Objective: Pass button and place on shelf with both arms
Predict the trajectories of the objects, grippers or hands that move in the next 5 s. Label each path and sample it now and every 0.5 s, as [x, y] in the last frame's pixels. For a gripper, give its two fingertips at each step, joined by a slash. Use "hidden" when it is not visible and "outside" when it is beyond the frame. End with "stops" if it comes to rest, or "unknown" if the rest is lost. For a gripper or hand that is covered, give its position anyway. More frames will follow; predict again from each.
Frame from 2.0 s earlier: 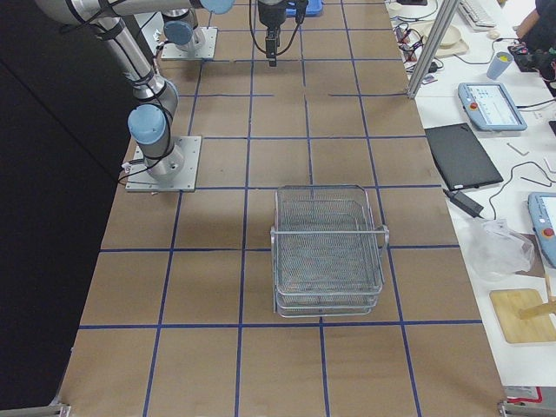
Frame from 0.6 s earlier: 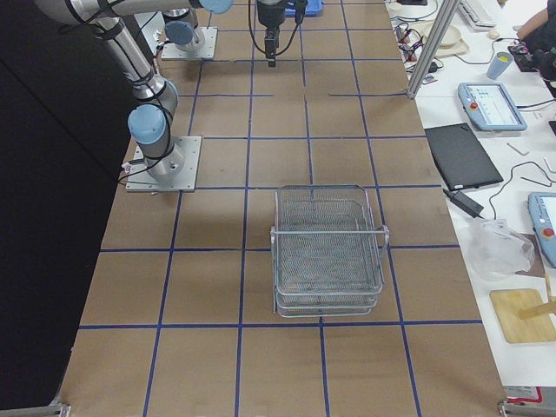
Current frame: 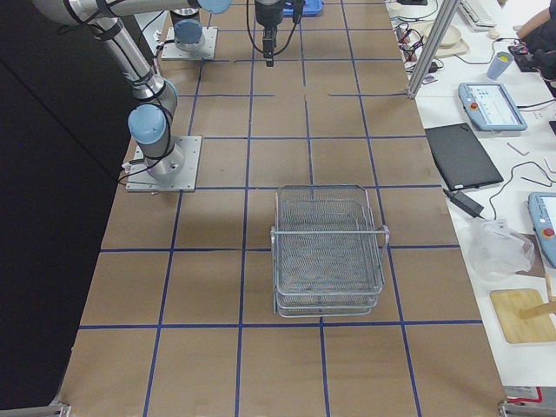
robot's left gripper: outside outside outside outside outside outside outside outside outside [307, 1]/outside [307, 11]/[307, 6]
robot's right gripper: [274, 49]/[270, 66] [273, 50]/[270, 67] [274, 51]/[271, 68] [276, 51]/[273, 69] [276, 51]/[273, 69] [277, 51]/[273, 69] [277, 52]/[273, 69] [277, 52]/[272, 69] [281, 51]/[269, 68] [290, 46]/[274, 63] [307, 38]/[286, 52]

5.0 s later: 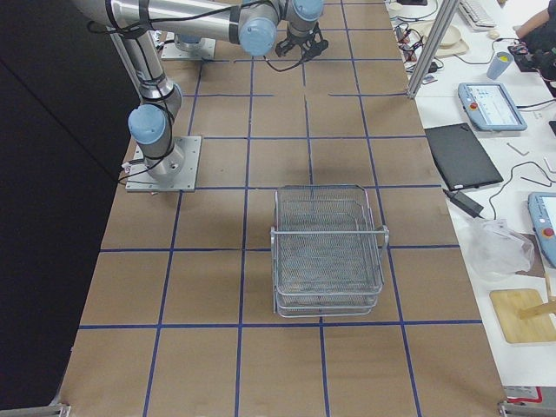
robot's left gripper: [308, 11]/[307, 5] [300, 14]/[299, 5] [299, 14]/[298, 5] [302, 10]/[299, 0] [301, 11]/[299, 2] stops
robot's right gripper: [305, 39]/[285, 53] [320, 33]/[295, 40] [323, 36]/[297, 36] [312, 30]/[287, 31] [309, 15]/[283, 18] [307, 13]/[282, 14] [307, 14]/[282, 13] [310, 13]/[285, 14] [306, 18]/[281, 18] stops

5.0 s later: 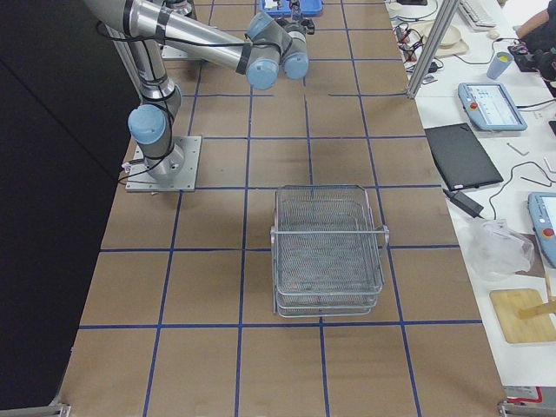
red and blue push button: [295, 10] [295, 10] [295, 10] [295, 14] [297, 41] [299, 69] [304, 99] [314, 136] [325, 172] [330, 193] [329, 196]
robot's left gripper: [298, 13]/[295, 4] [298, 13]/[295, 4] [298, 15]/[296, 4] [299, 16]/outside [307, 10]/outside [316, 15]/[321, 3] outside outside outside stops
robot's right gripper: [303, 17]/[283, 17] [298, 14]/[289, 14] [299, 14]/[290, 13] [300, 16]/[291, 16] [310, 30]/[301, 31] [313, 54]/[303, 57] [309, 96]/[303, 103] [324, 147]/[322, 156] [332, 173]/[331, 181] [332, 185]/[331, 194] [334, 188]/[333, 200]

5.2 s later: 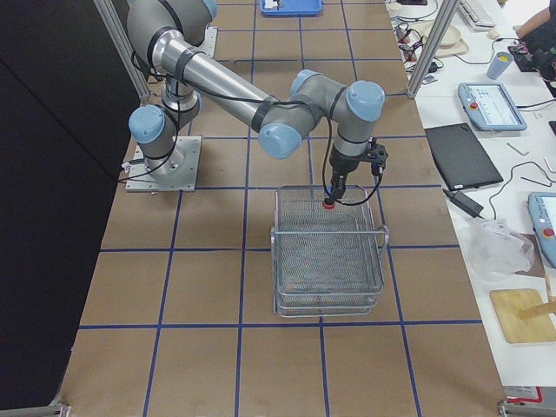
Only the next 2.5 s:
robot's right gripper: [333, 185]/[331, 200] [318, 151]/[314, 175] [308, 109]/[305, 129] [292, 64]/[290, 80] [282, 59]/[279, 75] [283, 52]/[279, 69]

